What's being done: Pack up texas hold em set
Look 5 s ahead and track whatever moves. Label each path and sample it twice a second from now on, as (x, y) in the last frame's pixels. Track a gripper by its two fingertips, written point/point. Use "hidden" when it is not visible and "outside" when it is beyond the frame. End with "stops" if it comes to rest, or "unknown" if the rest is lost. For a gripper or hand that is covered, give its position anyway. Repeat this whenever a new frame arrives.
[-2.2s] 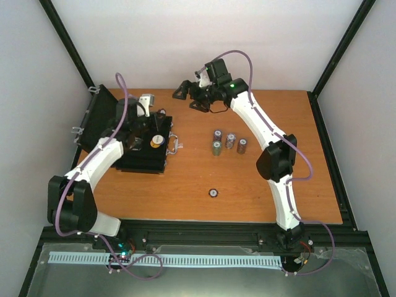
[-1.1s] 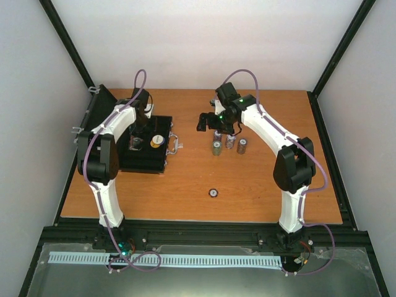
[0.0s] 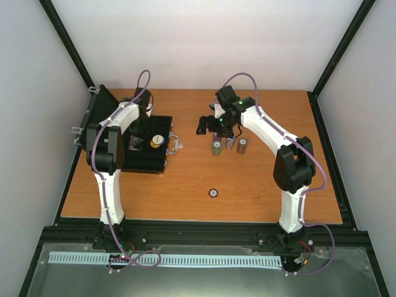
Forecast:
robot's left gripper: (145, 130)/(147, 131) (143, 130)/(144, 130) (141, 130)/(143, 130) (138, 128)/(145, 129) (136, 125)/(143, 126) (129, 124)/(136, 125) (129, 123)/(137, 124) (126, 109)/(142, 109) (122, 97)/(145, 94) (123, 105)/(146, 101) (121, 107)/(145, 103)
robot's right gripper: (198, 133)/(217, 136) (198, 137)/(218, 140) (199, 139)/(218, 143) (199, 141)/(218, 145) (200, 144)/(219, 147) (201, 145)/(220, 148) (201, 145)/(220, 148) (202, 151)/(222, 149) (209, 186)/(229, 177) (207, 197)/(225, 187) (207, 200)/(222, 191)

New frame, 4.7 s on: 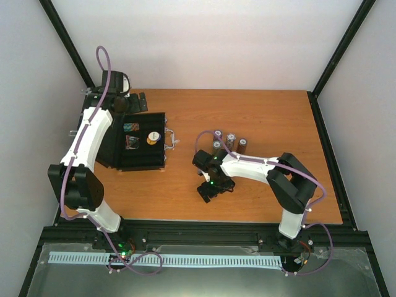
robot's left gripper: (123, 107)/(146, 103) (121, 109)/(144, 105) (121, 112)/(144, 108) (120, 112)/(143, 108) (120, 112)/(143, 108) stops
robot's right gripper: (205, 200)/(223, 190) (209, 198)/(221, 191) (209, 195)/(216, 191) (205, 193)/(219, 184) (205, 197)/(223, 185) (210, 191)/(218, 186) (209, 191)/(217, 186) (203, 189)/(217, 181) (207, 193)/(220, 186) (209, 191)/(216, 187) (204, 185)/(211, 181)

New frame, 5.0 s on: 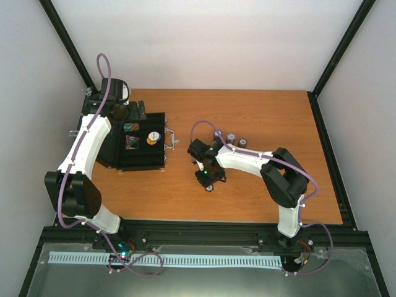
robot's right gripper: (204, 185)/(211, 181) (201, 190)/(217, 181) (202, 189)/(213, 182) (199, 190)/(213, 182) (199, 191)/(215, 181) (200, 191)/(215, 182) (202, 192)/(217, 185) (205, 191)/(214, 187) (211, 190)/(220, 185) (206, 186)/(218, 178) (207, 192)/(226, 182)

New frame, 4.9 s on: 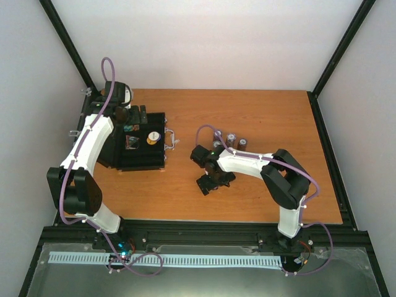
black and white poker chip: (214, 186) (214, 186) hidden hidden (241, 170) (241, 170) (241, 170) (241, 170) (242, 170) (244, 170) (252, 188)
robot's right gripper: (206, 191)/(226, 181) (208, 190)/(220, 183) (210, 188)/(218, 184) (212, 186)/(219, 182) (208, 183)/(226, 175) (229, 170)/(249, 166) (233, 168)/(247, 166) (233, 170)/(248, 168) (237, 169)/(249, 168) (239, 169)/(248, 168) (230, 168)/(239, 167)

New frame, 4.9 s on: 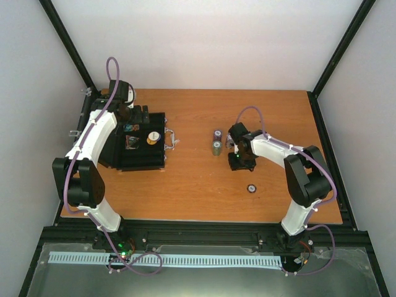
robot's right gripper: (232, 169)/(241, 168) (233, 174)/(256, 174) (242, 193)/(262, 193) (244, 190)/(260, 191) (246, 190)/(258, 190) (242, 184)/(252, 184) (240, 184)/(258, 186) (244, 190)/(258, 191) (246, 190)/(255, 190) (243, 187)/(251, 188) (235, 179)/(252, 180)

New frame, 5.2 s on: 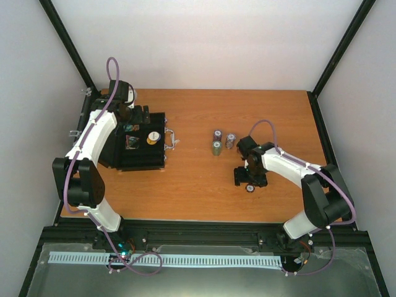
black and white poker chip: (250, 188) (250, 188) (250, 188) (250, 188) (250, 188) (249, 188) (249, 188) (250, 188) (276, 180) stops
robot's right gripper: (237, 185)/(255, 185) (241, 191)/(257, 192) (241, 190)/(257, 190) (242, 190)/(256, 190) (243, 189)/(255, 189) (244, 188)/(254, 188) (245, 188)/(254, 188) (245, 188)/(254, 188) (242, 173)/(243, 173) (244, 171)/(267, 173) (261, 177)/(283, 184)

